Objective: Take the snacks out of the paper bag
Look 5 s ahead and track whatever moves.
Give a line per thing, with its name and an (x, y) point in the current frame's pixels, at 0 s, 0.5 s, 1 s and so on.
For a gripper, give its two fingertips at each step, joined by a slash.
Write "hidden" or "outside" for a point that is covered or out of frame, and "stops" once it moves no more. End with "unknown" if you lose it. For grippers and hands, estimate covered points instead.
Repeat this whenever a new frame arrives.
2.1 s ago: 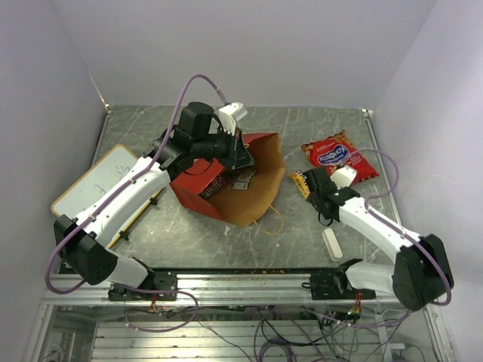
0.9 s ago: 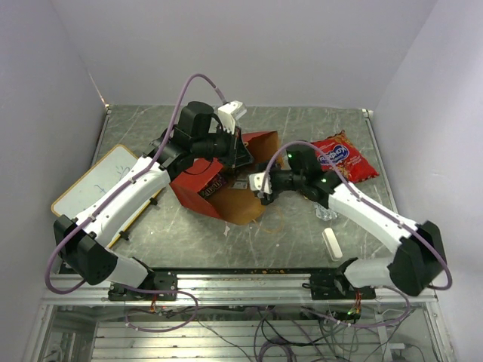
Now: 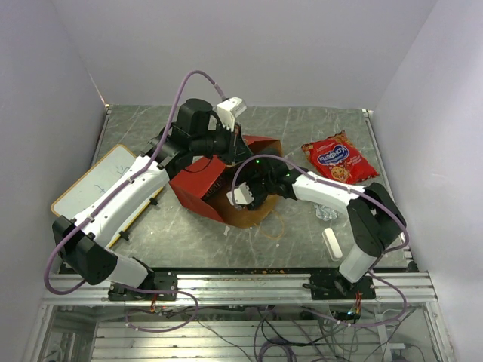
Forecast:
red paper bag: (228, 182) (228, 183) (229, 181) (228, 181) (228, 181) (228, 177) stops
silver snack packet: hidden hidden hidden hidden hidden hidden (297, 129) (309, 125) (286, 149) (289, 157) (289, 159)
robot's left gripper: (254, 157)/(254, 157) (254, 156)/(254, 156) (253, 156)/(253, 156) (252, 158)/(252, 158) (251, 155)/(251, 155) (247, 154)/(247, 154) (243, 152)/(243, 152) (243, 154)/(243, 154) (245, 155)/(245, 155) stops
robot's right gripper: (247, 195)/(240, 180) (246, 195)/(238, 181) (239, 181)/(237, 176) (240, 182)/(239, 181) (251, 177)/(251, 175) (270, 162)/(270, 160) (307, 116)/(309, 116) (306, 125)/(307, 125) (287, 149)/(288, 149) (292, 154)/(300, 158) (296, 144)/(310, 145)

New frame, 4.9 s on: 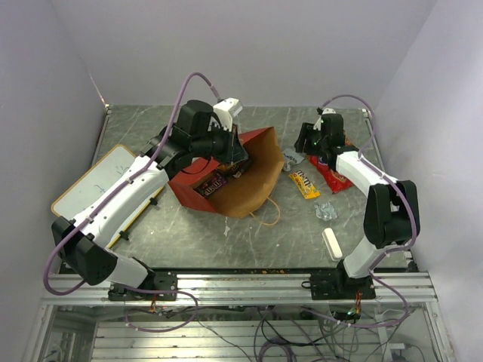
red paper bag: (228, 173) (226, 175) (229, 178) (228, 179) (228, 180) (228, 179) (226, 177) (227, 182) stops
purple and brown M&M's packet: (212, 184) (212, 184) (211, 186) (211, 187) (212, 187) (212, 187) (211, 187) hidden (217, 192) stops
robot's right gripper: (296, 145)/(309, 147) (273, 147)/(288, 139) (280, 165)/(293, 145) (264, 173)/(266, 157) (238, 194)/(235, 177) (237, 187)/(234, 173) (233, 182)/(230, 170) (231, 181)/(230, 177) (236, 183)/(236, 182) (240, 190)/(240, 188) (247, 191)/(247, 189)

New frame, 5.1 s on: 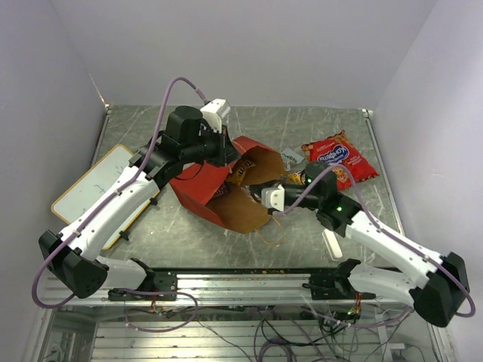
red paper bag: (229, 185) (230, 186) (232, 186) (232, 186) (232, 186) (231, 186) (232, 187) (233, 192) (233, 198) stops
purple candy packet: (250, 192) (287, 147) (315, 136) (299, 149) hidden hidden (284, 141) stops
robot's left gripper: (241, 156)/(241, 156) (242, 158)/(242, 158) (241, 157)/(241, 157) (239, 157)/(239, 157) (236, 157)/(236, 157) (235, 152)/(235, 152) (241, 160)/(241, 160) (249, 179)/(249, 179) (230, 205)/(230, 205) (243, 184)/(243, 184) (251, 172)/(251, 172)
robot's right gripper: (249, 188)/(249, 187) (290, 144)/(291, 143) (329, 142)/(331, 142) (305, 130)/(306, 129) (292, 120)/(293, 120) (268, 135)/(274, 131) (280, 135)/(297, 131) (302, 153)/(323, 150) (299, 172)/(318, 162) (283, 198)/(291, 177) (257, 224)/(256, 203)

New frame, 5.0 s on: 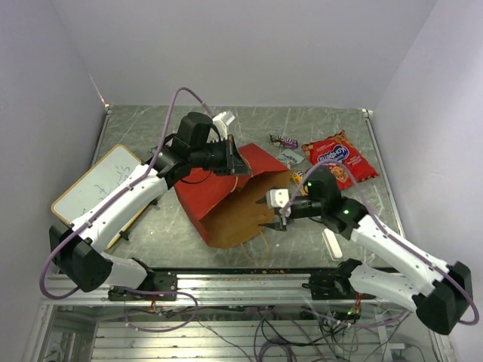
purple and brown M&M's packet: hidden (222, 193) hidden hidden hidden hidden hidden (231, 200) (255, 193) (279, 167) (292, 137)
robot's left gripper: (251, 172)/(251, 172) (247, 169)/(247, 169) (247, 167)/(247, 167) (246, 162)/(246, 162) (247, 164)/(247, 164) (237, 165)/(237, 165) (235, 166)/(235, 166) (237, 164)/(237, 164) (235, 160)/(235, 160) (224, 155)/(224, 155) (223, 158)/(223, 158)
robot's right gripper: (258, 224)/(256, 203) (233, 220)/(231, 205) (224, 212)/(222, 200) (220, 204)/(218, 189) (211, 198)/(209, 185) (210, 192)/(210, 190) (218, 189)/(219, 187) (237, 202)/(238, 200) (267, 197)/(267, 195) (287, 173)/(289, 171) (309, 149)/(312, 149)

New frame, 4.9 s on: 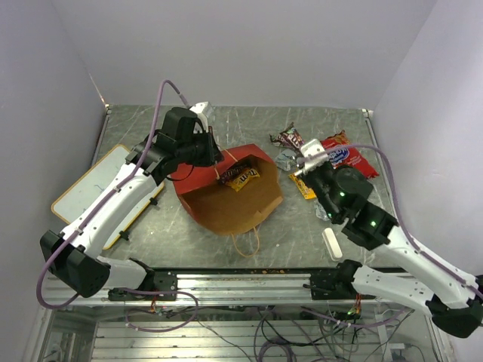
purple and brown M&M's packet: (292, 137) hidden hidden (351, 211) (352, 210) (352, 210) (352, 210) hidden hidden hidden (352, 210)
robot's left gripper: (223, 158)/(223, 158) (224, 159)/(224, 159) (232, 165)/(232, 165) (234, 168)/(234, 168) (235, 168)/(235, 168) (236, 168)/(236, 168) (235, 167)/(235, 167) (235, 164)/(235, 164) (235, 164)/(235, 164) (234, 165)/(234, 165) (238, 162)/(238, 162)
robot's right gripper: (302, 151)/(304, 150) (346, 178)/(348, 179) (352, 210)/(353, 212) (346, 184)/(360, 194) (305, 155)/(317, 157) (249, 195)/(253, 176) (234, 214)/(231, 198) (233, 191)/(228, 179) (240, 187)/(236, 175) (239, 187)/(239, 185) (237, 197)/(237, 196)

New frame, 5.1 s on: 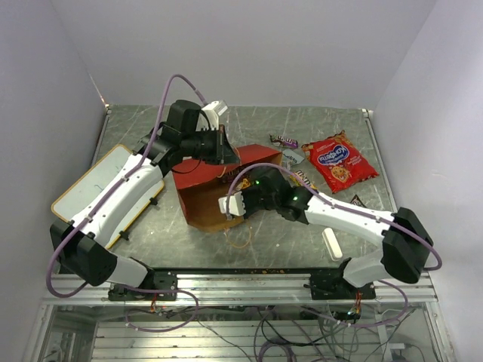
yellow M&M's packet: (244, 183) (248, 168) (290, 127) hidden hidden (375, 212) stops
robot's right gripper: (234, 199)/(234, 197) (245, 175)/(245, 173) (284, 128)/(286, 126) (320, 117)/(322, 117) (366, 179)/(368, 180) (381, 202)/(383, 202) (376, 201)/(377, 201) (368, 191)/(382, 197) (348, 170)/(368, 178) (284, 141)/(304, 138) (248, 162)/(260, 142)

